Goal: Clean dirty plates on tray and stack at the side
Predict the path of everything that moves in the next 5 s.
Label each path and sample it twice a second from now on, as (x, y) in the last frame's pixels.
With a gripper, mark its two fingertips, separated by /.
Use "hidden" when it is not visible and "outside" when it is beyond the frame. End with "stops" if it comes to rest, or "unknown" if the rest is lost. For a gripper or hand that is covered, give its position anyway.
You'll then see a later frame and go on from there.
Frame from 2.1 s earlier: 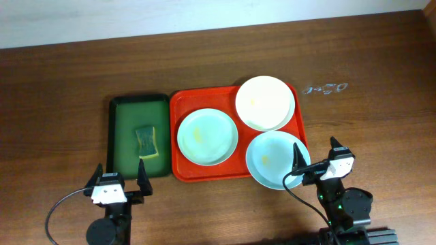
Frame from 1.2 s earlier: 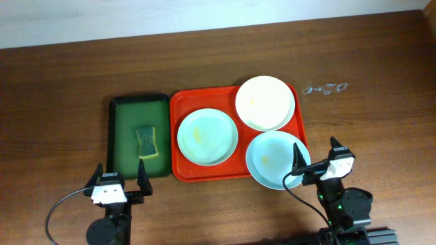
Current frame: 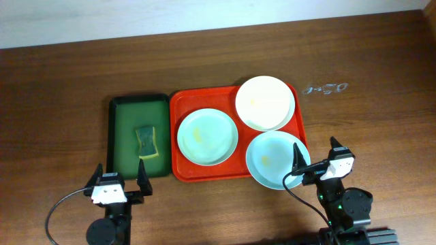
robot's left gripper: (102, 165)/(139, 160) (102, 165)/(139, 160) (102, 165)/(139, 160) (102, 165)/(139, 160) (106, 162)/(143, 160) (78, 146)/(128, 150) (104, 112)/(143, 108) (122, 115)/(156, 110) (137, 113)/(141, 112) (138, 110)/(138, 110) (131, 110)/(136, 109)
robot's right gripper: (296, 144)/(330, 139) (296, 144)/(330, 139) (296, 144)/(330, 139) (296, 144)/(330, 139) (297, 144)/(332, 139) (309, 137)/(348, 130) (279, 116)/(299, 118) (254, 114)/(274, 115) (246, 110)/(268, 110) (253, 108)/(262, 108) (250, 114)/(264, 115)

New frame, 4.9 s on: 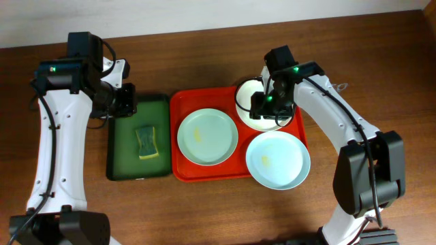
robot's left gripper: (131, 110)/(136, 109) (130, 110)/(136, 109) (131, 110)/(136, 109) (127, 110)/(135, 109) (127, 108)/(135, 107) (126, 109)/(136, 107) (128, 118)/(142, 116) (143, 140)/(156, 137) (142, 142)/(151, 140) (143, 143)/(153, 141) (142, 143)/(154, 140)
robot's right gripper: (250, 116)/(266, 117) (233, 129)/(244, 129) (235, 133)/(240, 133) (230, 136)/(235, 136) (235, 137)/(235, 137) (236, 139)/(248, 140) (235, 137)/(248, 139) (235, 137)/(247, 138) (235, 137)/(247, 138) (233, 133)/(245, 135) (233, 137)/(241, 137)

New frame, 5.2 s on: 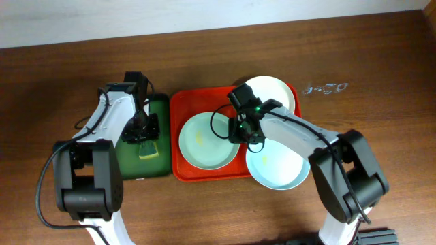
green and yellow sponge: (146, 142) (146, 142) (146, 142) (146, 142) (146, 142) (146, 142) (146, 141) (145, 131) (155, 117) (173, 123) (182, 127)
robot's left gripper: (142, 143)/(154, 140) (135, 129)/(152, 126) (129, 123)/(151, 119) (140, 138)/(149, 136) (142, 141)/(152, 139) (141, 143)/(152, 141) (144, 144)/(151, 142) (139, 118)/(139, 118) (151, 113)/(151, 113) (183, 122)/(183, 122) (194, 129)/(194, 129)
robot's right gripper: (233, 137)/(242, 138) (233, 138)/(241, 139) (233, 138)/(241, 139) (233, 138)/(241, 139) (233, 138)/(241, 139) (233, 138)/(241, 139) (233, 138)/(241, 139) (235, 139)/(236, 139) stops

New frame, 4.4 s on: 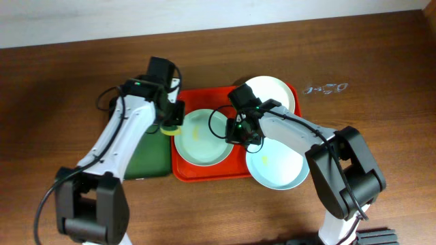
green and yellow sponge: (171, 122) (180, 126) (189, 131) (197, 135) (199, 137) (193, 132) (152, 129) (143, 138) stops
robot's left gripper: (173, 119)/(173, 119) (193, 127)/(193, 127) (197, 120)/(197, 120) (207, 140)/(207, 140) (191, 137)/(191, 137) (202, 133)/(202, 133) (141, 128)/(141, 128) (130, 137)/(153, 136) (68, 117)/(102, 99) stops

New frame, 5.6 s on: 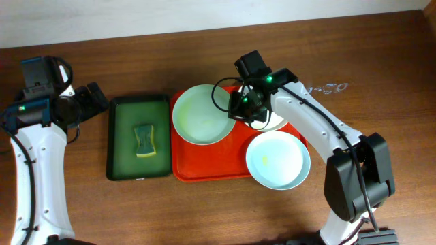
pale green plate: (204, 114) (175, 100) (148, 86) (141, 77) (168, 82) (255, 91) (348, 104) (340, 127) stops
robot's right gripper: (234, 117)/(234, 117) (189, 107)/(189, 107) (160, 83)/(160, 83) (166, 73)/(166, 73) (191, 83)/(192, 83) (294, 67)/(294, 67) (377, 123)/(377, 123) (358, 132)/(374, 147) (336, 122)/(355, 135) (309, 133)/(334, 141) (305, 150)/(327, 156)

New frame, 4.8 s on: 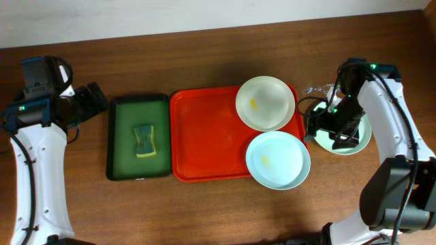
light blue plate: (278, 160) (278, 160) (279, 159) (278, 159) (275, 158) (232, 154) (210, 147) (207, 145) (207, 145) (207, 145) (210, 142)
robot's right gripper: (305, 141)/(331, 148) (307, 163)/(316, 166) (310, 168)/(310, 168) (307, 168)/(308, 168) (306, 168)/(307, 168) (270, 161)/(270, 161) (243, 139)/(253, 141) (241, 140)/(258, 141) (242, 141)/(258, 142) (232, 139)/(243, 138) (239, 140)/(239, 140)

